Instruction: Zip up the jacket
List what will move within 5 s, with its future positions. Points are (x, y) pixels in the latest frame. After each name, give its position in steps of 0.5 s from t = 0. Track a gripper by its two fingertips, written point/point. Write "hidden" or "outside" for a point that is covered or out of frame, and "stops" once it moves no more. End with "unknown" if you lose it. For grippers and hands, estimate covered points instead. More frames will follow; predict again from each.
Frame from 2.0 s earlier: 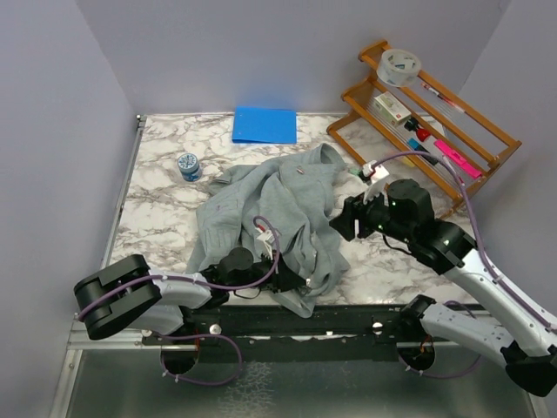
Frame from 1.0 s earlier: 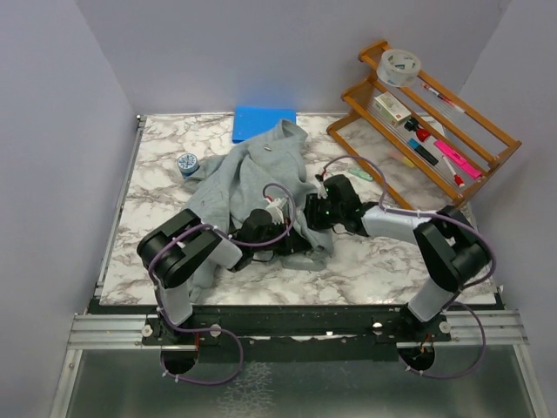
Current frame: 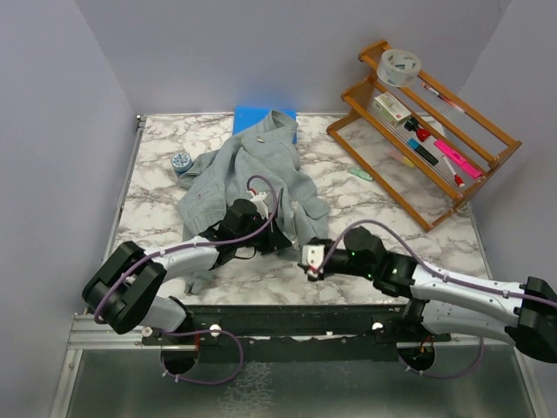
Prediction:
robot's left gripper: (291, 243)/(291, 243) (291, 245)/(291, 245) (292, 246)/(292, 246) (292, 245)/(292, 245) (293, 246)/(293, 246) (293, 246)/(293, 246) (293, 246)/(293, 246) (294, 246)/(294, 246) (291, 254)/(291, 254) (279, 256)/(279, 256) (250, 235)/(250, 235)
robot's right gripper: (298, 261)/(299, 245) (286, 268)/(288, 248) (286, 260)/(293, 241) (289, 250)/(293, 243) (292, 249)/(292, 249) (294, 249)/(294, 249) (297, 238)/(297, 238) (300, 227)/(300, 227) (301, 194)/(301, 194) (296, 168)/(296, 168) (291, 141)/(291, 141)

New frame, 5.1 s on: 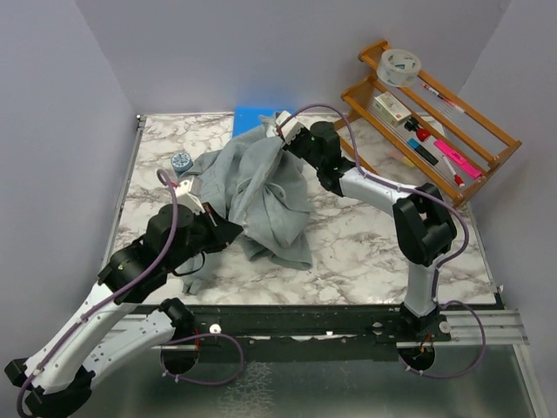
grey zip-up jacket: (250, 196) (246, 194) (251, 186) (264, 184) (272, 190) (277, 194) stops
robot's left gripper: (241, 229)/(241, 229) (217, 211)/(217, 211) (219, 204)/(219, 204) (226, 156)/(226, 156) (189, 140)/(189, 140) (184, 167)/(184, 167) (176, 163)/(176, 163) (167, 161)/(167, 161) (138, 162)/(172, 154) (158, 163)/(191, 156) (166, 177)/(198, 170)
robot's right gripper: (289, 132)/(289, 132) (281, 93)/(281, 93) (292, 93)/(292, 93) (370, 69)/(370, 69) (359, 144)/(359, 144) (339, 196)/(339, 196) (365, 186)/(365, 186) (375, 193)/(375, 193) (373, 186)/(385, 187) (351, 184)/(379, 182) (371, 182)/(402, 177)

